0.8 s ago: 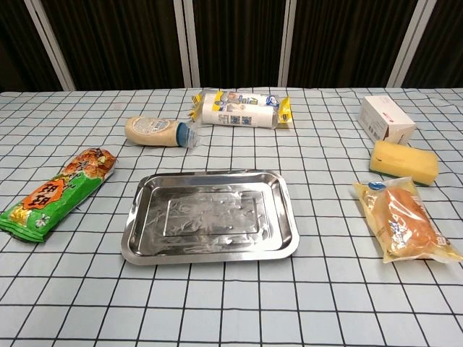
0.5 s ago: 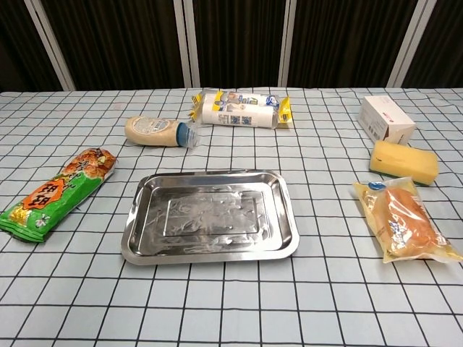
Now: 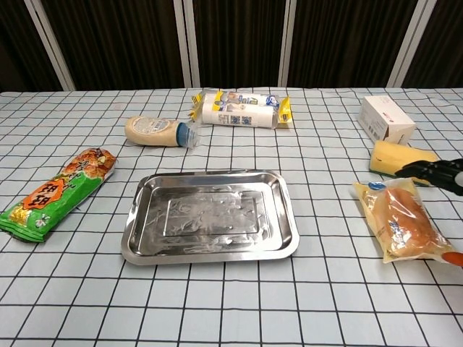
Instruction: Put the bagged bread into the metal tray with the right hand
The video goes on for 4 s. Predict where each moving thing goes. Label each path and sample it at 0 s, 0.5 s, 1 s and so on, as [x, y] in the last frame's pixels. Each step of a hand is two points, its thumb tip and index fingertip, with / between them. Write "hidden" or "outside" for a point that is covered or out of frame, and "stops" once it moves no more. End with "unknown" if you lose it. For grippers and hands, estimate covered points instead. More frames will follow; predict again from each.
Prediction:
bagged bread: [403, 220] [396, 220] [399, 221] [361, 201] [276, 190] [260, 184] [268, 202] [269, 216] [267, 216]
right robot hand: [442, 256]/[396, 173] [402, 246]/[362, 176] [397, 243]/[370, 194] [359, 221]/[328, 171] [273, 206]/[247, 159] [256, 197]/[226, 135] [268, 189]/[231, 110] [271, 188]/[232, 100] [365, 181]/[333, 83]

